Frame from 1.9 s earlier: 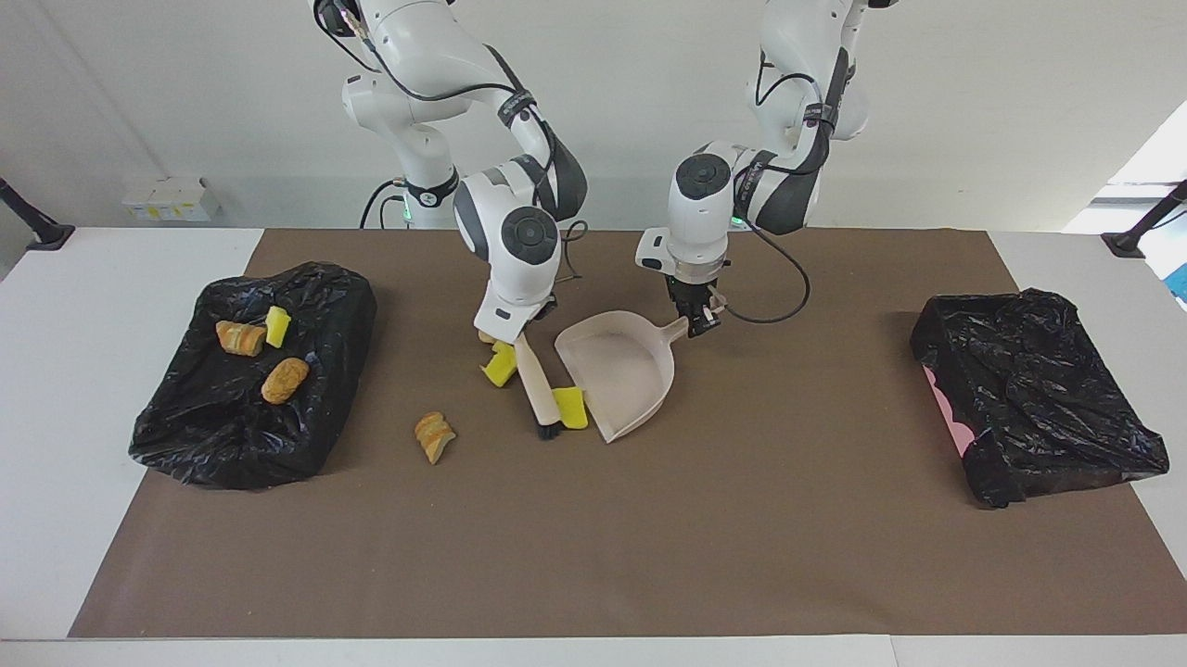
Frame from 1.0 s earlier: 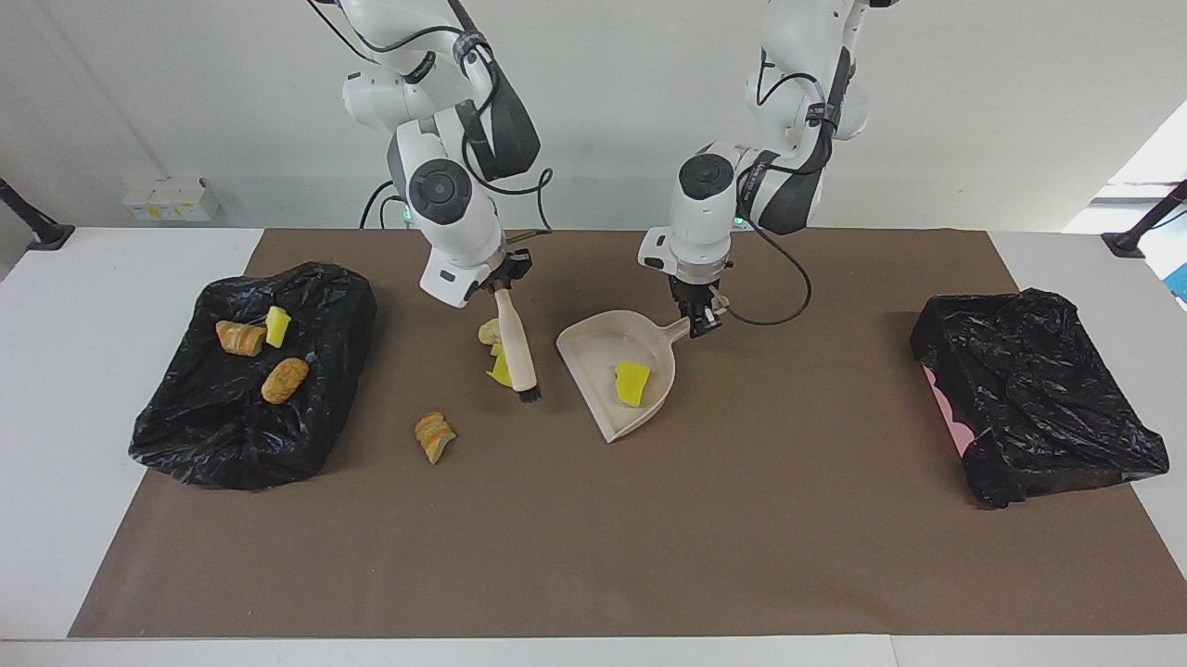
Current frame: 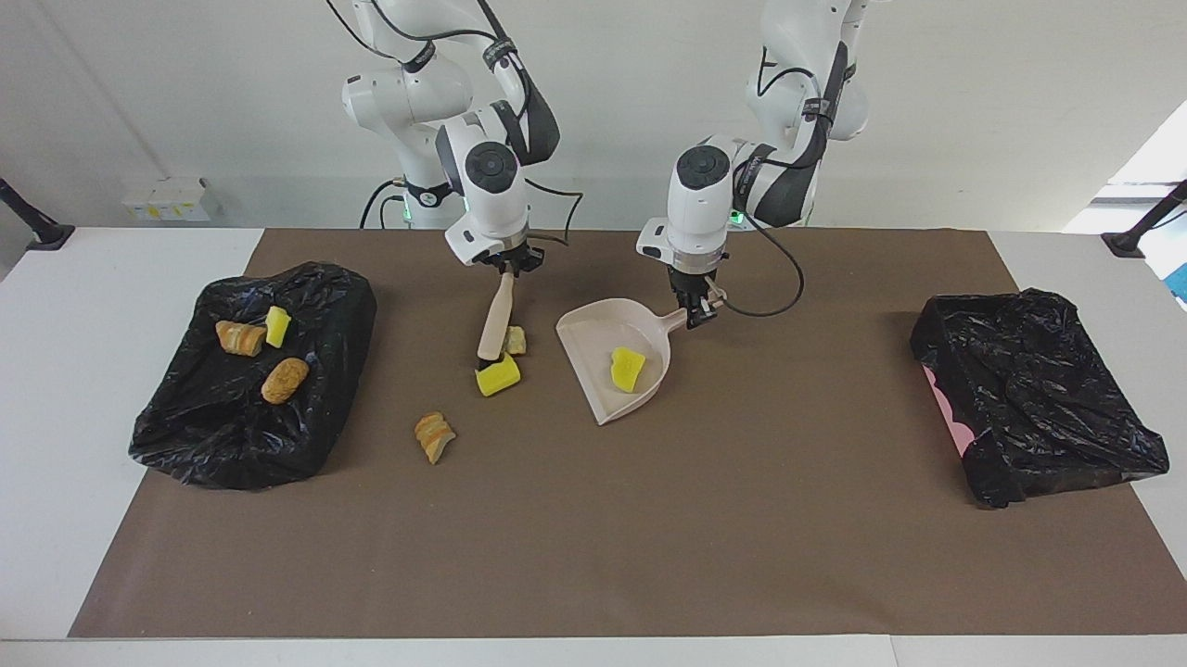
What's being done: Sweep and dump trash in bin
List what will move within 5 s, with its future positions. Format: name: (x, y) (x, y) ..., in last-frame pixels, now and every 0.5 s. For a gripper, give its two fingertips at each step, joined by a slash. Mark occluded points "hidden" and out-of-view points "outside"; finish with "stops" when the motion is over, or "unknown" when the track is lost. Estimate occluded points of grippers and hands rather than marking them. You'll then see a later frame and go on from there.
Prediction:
beige hand brush: (497, 315) (577, 308) (568, 313) (490, 355) (411, 398) (453, 407) (587, 356) (563, 368) (547, 367) (585, 340) (633, 300)
beige dustpan: (619, 354) (619, 354) (620, 355) (621, 359) (623, 362) (623, 363) (623, 363) (629, 367) (710, 369) (832, 352) (988, 337)
yellow sponge chunk: (629, 369) (629, 369) (629, 369) (632, 372) (634, 374) (634, 374) (646, 369) (653, 372) (735, 375) (859, 360) (1019, 342)
notched yellow sponge piece: (497, 376) (543, 389) (543, 389) (543, 389) (543, 389) (543, 389) (616, 348) (616, 354) (694, 352) (813, 334) (964, 321)
pale bread piece: (508, 339) (611, 328) (617, 325) (617, 330) (616, 335) (616, 335) (621, 330) (627, 333) (705, 331) (821, 314) (969, 300)
croissant piece: (434, 435) (434, 435) (434, 435) (434, 435) (434, 435) (473, 429) (616, 374) (616, 383) (693, 384) (816, 369) (977, 354)
robot's left gripper: (685, 316)/(692, 328) (685, 316)/(692, 328) (684, 316)/(693, 327) (684, 316)/(693, 327) (684, 316)/(693, 327) (684, 316)/(693, 327) (684, 317)/(694, 327) (698, 323)/(707, 334) (781, 319)/(791, 332) (943, 301)/(957, 314) (1062, 280)/(1081, 291)
robot's right gripper: (515, 281)/(527, 281) (560, 263)/(572, 259) (501, 284)/(514, 281) (382, 329)/(397, 328) (389, 358)/(404, 357) (488, 346)/(500, 342) (556, 315)/(568, 309) (526, 329)/(538, 325) (522, 323)/(536, 319) (586, 284)/(599, 283) (618, 257)/(631, 257)

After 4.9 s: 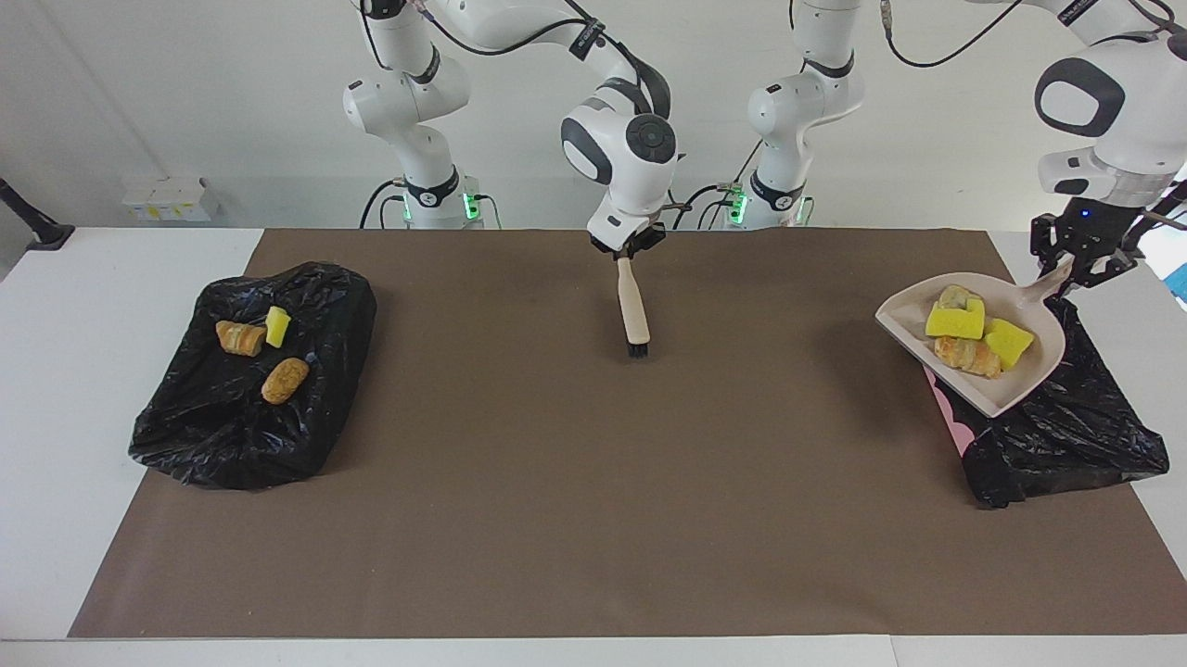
beige dustpan: (977, 337) (1052, 334) (1078, 335) (1117, 328) (1126, 312) (1029, 319) (912, 360) (877, 375) (771, 436) (690, 470) (670, 461)
yellow sponge chunk: (1007, 343) (1085, 339) (1102, 343) (1076, 341) (1068, 372) stops
notched yellow sponge piece: (955, 321) (1016, 321) (1028, 327) (1009, 350) (1003, 343) hidden (1003, 343) stops
pale bread piece: (959, 300) (1024, 299) (1037, 303) (1002, 324) (1013, 321) hidden (1013, 321) stops
croissant piece: (966, 354) (1037, 353) (1048, 360) (985, 376) stops
robot's left gripper: (1049, 282)/(1067, 293) (1148, 273)/(1167, 284) (1185, 266)/outside outside outside (1117, 244)/(1136, 256) (953, 287)/(972, 297) (825, 328)/(844, 333) (714, 380)/(732, 381) (678, 390)/(696, 391) (657, 382)/(674, 383)
robot's right gripper: (615, 258)/(628, 257) (624, 257)/(643, 257) (596, 263)/(644, 264) (534, 250)/(590, 249) (426, 262)/(489, 254) (337, 264)/(403, 263) (275, 252)/(343, 256) (250, 220)/(318, 225) stops

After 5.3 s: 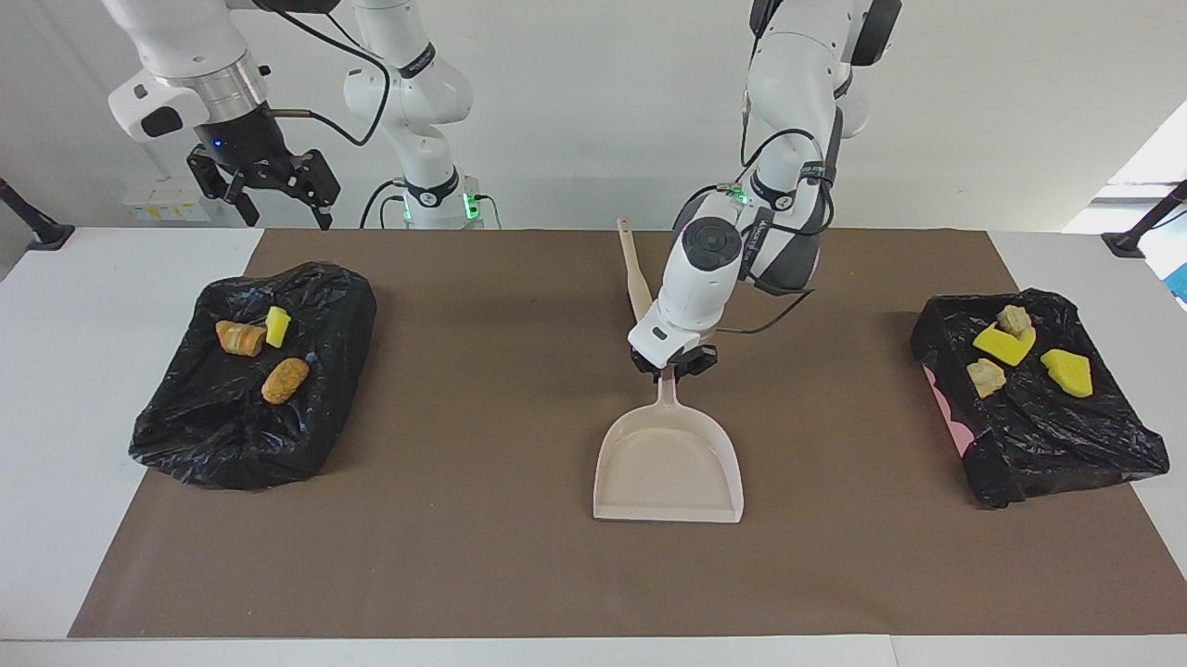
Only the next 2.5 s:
robot's left gripper: (657, 380)/(674, 381) (655, 365)/(698, 366) (764, 313)/(821, 318) (861, 254)/(924, 259) (903, 225)/(968, 232) (907, 225)/(974, 231)

